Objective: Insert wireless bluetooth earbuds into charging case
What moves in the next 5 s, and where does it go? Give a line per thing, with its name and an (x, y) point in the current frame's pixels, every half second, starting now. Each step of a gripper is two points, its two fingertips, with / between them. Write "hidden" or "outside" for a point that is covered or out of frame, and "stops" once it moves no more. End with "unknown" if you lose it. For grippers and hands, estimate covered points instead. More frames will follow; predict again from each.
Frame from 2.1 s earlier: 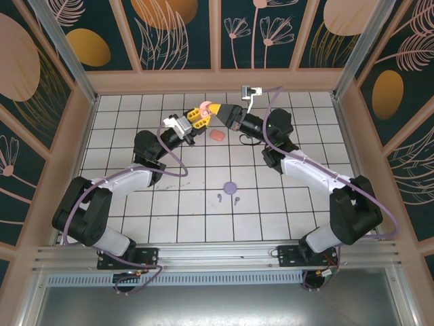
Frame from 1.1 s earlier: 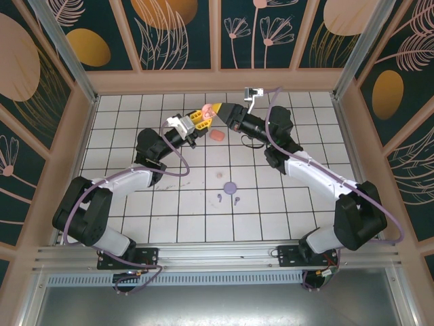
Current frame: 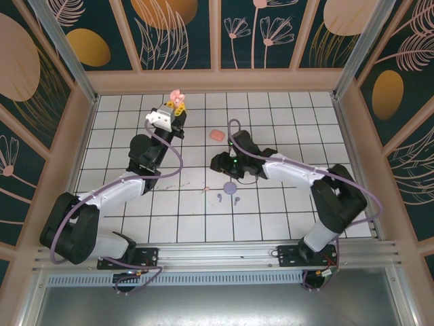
round pink charging case: (177, 97) (162, 95) (153, 94) (152, 95) (152, 96) (151, 97) (151, 97) (151, 97) (154, 97) (165, 99) (186, 110)
pink earbud: (205, 190) (205, 190) (205, 190) (205, 190) (205, 189) (204, 188) (204, 188) (204, 189) (205, 181) hidden hidden
robot's left gripper: (177, 101)/(182, 102) (160, 96)/(165, 97) (155, 99)/(159, 99) (154, 98)/(158, 99) (153, 100)/(158, 100) (153, 101)/(158, 101) (153, 101)/(158, 101) (153, 101)/(158, 101) (155, 101)/(160, 101) (165, 102)/(170, 104) (186, 113)/(190, 116)
robot's right gripper: (212, 167)/(221, 170) (197, 175)/(205, 179) (199, 182)/(208, 187) (200, 186)/(209, 190) (198, 186)/(207, 190) (200, 186)/(205, 187) (201, 186)/(206, 187) (201, 186)/(205, 187) (203, 178)/(207, 179) (214, 126)/(218, 128) (216, 91)/(220, 92)

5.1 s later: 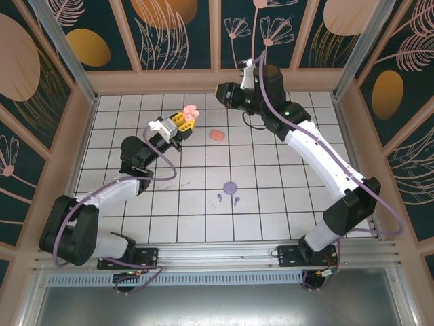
round pink charging case: (191, 113) (198, 115) (198, 114) (198, 113) (199, 113) (201, 114) (203, 115) (207, 116) (208, 129) (201, 138) (198, 141)
robot's left gripper: (190, 115)/(193, 118) (197, 117)/(200, 121) (197, 116)/(200, 120) (198, 115)/(200, 119) (199, 116)/(201, 119) (200, 116)/(202, 120) (202, 117)/(204, 121) (205, 115)/(207, 119) (207, 130)/(210, 131) (200, 140)/(202, 140) (191, 144)/(199, 144)
robot's right gripper: (216, 89)/(220, 89) (204, 99)/(208, 98) (202, 108)/(206, 107) (200, 111)/(204, 110) (197, 111)/(205, 109) (212, 83)/(220, 83) (200, 91)/(201, 91) (219, 106)/(226, 107) (244, 130)/(253, 133) (231, 142)/(242, 145) (225, 158)/(240, 159)

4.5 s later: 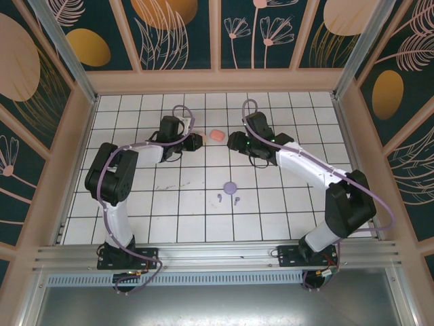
round purple charging case: (230, 188) (230, 188) (230, 188) (230, 188) (230, 188) (229, 183) (224, 155) (220, 126) (208, 122) (204, 124) hidden
robot's left gripper: (200, 140)/(203, 140) (192, 144)/(199, 144) (181, 132)/(192, 131) (159, 108)/(178, 106) (147, 111)/(170, 107) (153, 113)/(174, 108) (179, 125)/(192, 125) (193, 128)/(198, 129) (202, 128)/(204, 128) (202, 125)/(204, 126) (203, 124)/(204, 125)
robot's right gripper: (231, 142)/(242, 145) (225, 158)/(240, 159) (221, 174)/(237, 174) (223, 187)/(239, 187) (223, 187)/(237, 187) (224, 182)/(234, 183) (230, 132)/(238, 138) (219, 115)/(225, 122) (202, 114)/(209, 122) (199, 117)/(206, 125) (200, 117)/(206, 124)

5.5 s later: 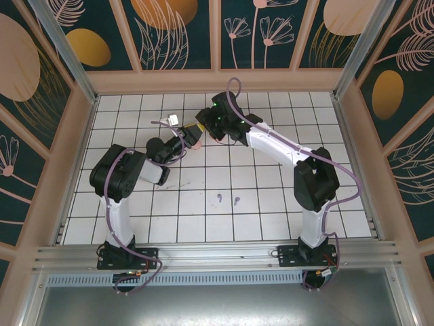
round purple charging case: hidden hidden hidden hidden (205, 124) (211, 123) (218, 122) stops
robot's left gripper: (201, 122)/(204, 123) (201, 122)/(203, 122) (202, 123)/(203, 123) (202, 124)/(203, 124) (202, 124)/(203, 124) (211, 118)/(212, 119) (218, 120)/(219, 122) stops
robot's right gripper: (198, 118)/(205, 126) (198, 118)/(205, 125) (200, 118)/(207, 126) (200, 119)/(207, 126) (210, 108)/(220, 119) (239, 118)/(249, 122) (227, 127)/(235, 124) (222, 125)/(229, 123) (228, 123)/(234, 122) (228, 124)/(233, 121) (222, 124)/(226, 122)

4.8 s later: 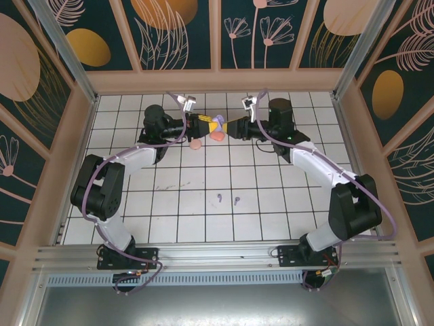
round purple charging case: (218, 123) (218, 123) (218, 122) (220, 121) (222, 120) (218, 123) (215, 127) (212, 130) (213, 130) (214, 130) (206, 113)
robot's left gripper: (217, 122)/(217, 123) (217, 122)/(218, 123) (217, 121)/(217, 123) (212, 114)/(216, 121) (207, 106)/(214, 116) (207, 125)/(211, 134) (209, 131)/(212, 138) (211, 134)/(212, 138) (212, 135)/(213, 137) (214, 133)/(215, 136) (207, 116)/(209, 119)
robot's right gripper: (223, 125)/(227, 123) (222, 123)/(225, 121) (222, 122)/(222, 122) (225, 114)/(225, 114) (229, 117)/(229, 117) (225, 122)/(225, 122) (216, 128)/(217, 128) (215, 128)/(215, 128) (215, 128)/(216, 128) (229, 123)/(240, 116) (244, 146)/(256, 143)

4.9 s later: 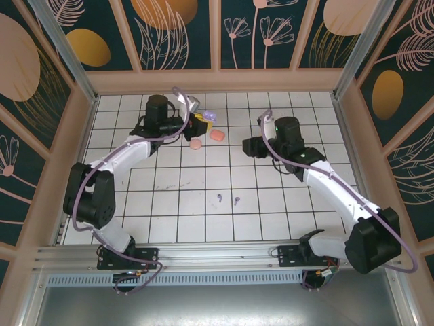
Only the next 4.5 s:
round purple charging case: (209, 118) (193, 100) (179, 103) (175, 105) (170, 107) stops
robot's left gripper: (209, 120)/(211, 123) (194, 99)/(197, 102) (181, 106)/(185, 108) (175, 109)/(179, 110) stops
robot's right gripper: (243, 142)/(255, 138) (245, 150)/(257, 149) (224, 159)/(236, 157) (214, 180)/(226, 178) (211, 192)/(223, 189) (213, 194)/(223, 192) (214, 195)/(222, 193) (215, 196)/(221, 194) (216, 195)/(218, 195) (216, 180)/(218, 179)

